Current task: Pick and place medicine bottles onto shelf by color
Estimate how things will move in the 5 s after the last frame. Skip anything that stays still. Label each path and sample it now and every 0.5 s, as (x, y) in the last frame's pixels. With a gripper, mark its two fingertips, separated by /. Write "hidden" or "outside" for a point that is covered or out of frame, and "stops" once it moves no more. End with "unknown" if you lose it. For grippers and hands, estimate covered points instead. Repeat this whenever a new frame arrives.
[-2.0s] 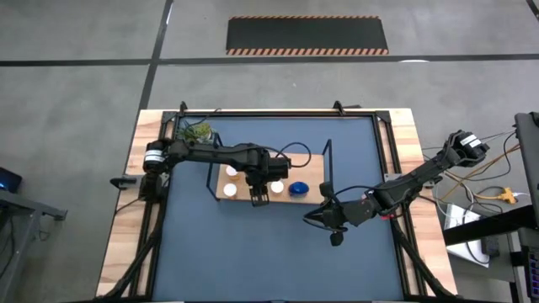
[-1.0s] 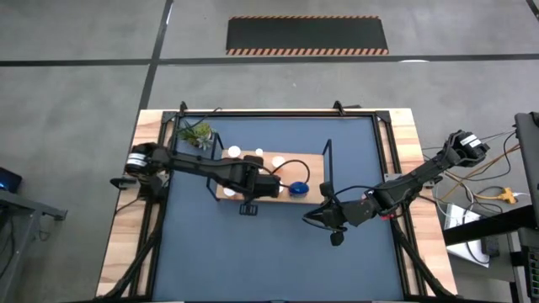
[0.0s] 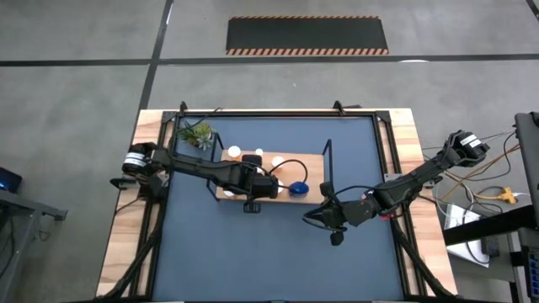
robot's left gripper: (260, 184)/(260, 184) (258, 182)/(258, 182) (256, 184)/(256, 184) (260, 186)/(260, 186) (259, 186)/(259, 186) (261, 166)/(261, 166) (271, 189)/(271, 189) (257, 196)/(257, 196) (242, 192)/(242, 192) stops
robot's right gripper: (305, 216)/(305, 215) (305, 216)/(305, 215) (305, 216)/(305, 215) (305, 216)/(305, 215) (305, 216)/(305, 215) (305, 216)/(305, 215) (302, 216)/(302, 215) (304, 206)/(304, 206) (325, 182)/(325, 181) (362, 183)/(362, 183) (369, 190)/(370, 190)

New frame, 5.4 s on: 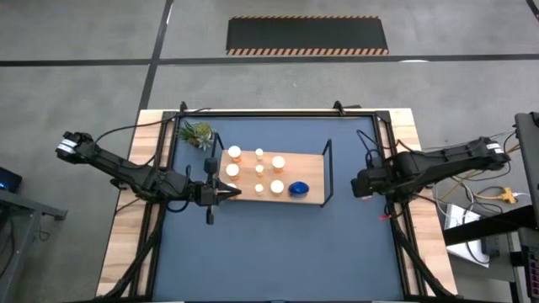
robot's left gripper: (241, 192)/(241, 192) (241, 192)/(241, 192) (240, 191)/(240, 191) (239, 191)/(239, 191) (239, 191)/(239, 191) (239, 190)/(239, 190) (239, 190)/(239, 190) (239, 187)/(239, 187) (229, 178)/(229, 178) (220, 174)/(220, 174) (222, 175)/(222, 175)
robot's right gripper: (363, 193)/(372, 191) (360, 194)/(374, 191) (358, 196)/(370, 192) (358, 196)/(363, 194) (366, 194)/(371, 192) (354, 166)/(359, 164) (339, 155)/(344, 152) (300, 149)/(304, 145) (272, 138)/(275, 134) (267, 142)/(270, 139) (265, 149)/(268, 146)

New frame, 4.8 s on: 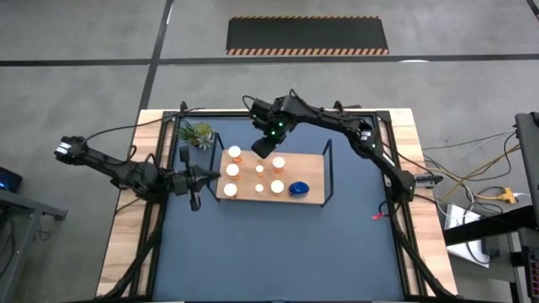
robot's right gripper: (266, 147)/(269, 144) (264, 151)/(267, 148) (264, 156)/(266, 153) (260, 160)/(262, 156) (257, 158)/(259, 154) (257, 158)/(259, 155) (257, 158)/(259, 154) (257, 156)/(259, 153) (258, 164)/(260, 160) (258, 166)/(259, 162) (253, 164)/(254, 160)

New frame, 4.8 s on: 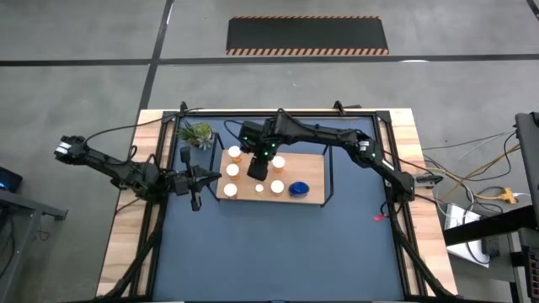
robot's right gripper: (254, 164)/(255, 160) (254, 166)/(255, 161) (252, 165)/(253, 161) (252, 166)/(253, 162) (256, 164)/(258, 160) (257, 166)/(259, 161) (257, 163)/(260, 155) (259, 154)/(261, 146) (266, 150)/(266, 150) (266, 157)/(266, 157) (263, 159)/(263, 159)

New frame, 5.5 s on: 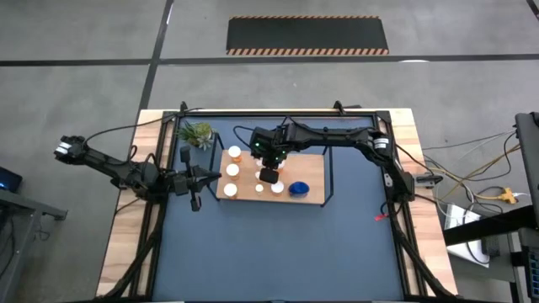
robot's right gripper: (263, 161)/(263, 161) (262, 161)/(262, 161) (263, 161)/(263, 161) (262, 162)/(262, 162) (264, 160)/(264, 160) (264, 169)/(264, 169) (261, 180)/(261, 180) (255, 185)/(255, 185) (254, 185)/(254, 185) (254, 184)/(254, 184) (262, 183)/(262, 183)

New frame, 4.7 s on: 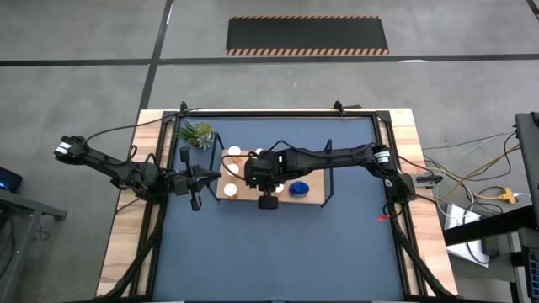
robot's left gripper: (221, 175)/(221, 175) (221, 175)/(221, 175) (221, 175)/(221, 175) (221, 175)/(221, 175) (221, 175)/(221, 175) (221, 175)/(221, 175) (221, 175)/(221, 175) (222, 175)/(222, 175) (221, 202)/(221, 202) (214, 200)/(214, 200) (200, 188)/(200, 188)
robot's right gripper: (257, 183)/(257, 183) (263, 184)/(263, 184) (261, 184)/(261, 184) (261, 184)/(261, 184) (260, 184)/(260, 184) (258, 177)/(258, 177) (256, 158)/(256, 158) (251, 164)/(251, 164) (258, 194)/(258, 194) (287, 192)/(287, 192) (316, 180)/(316, 180)

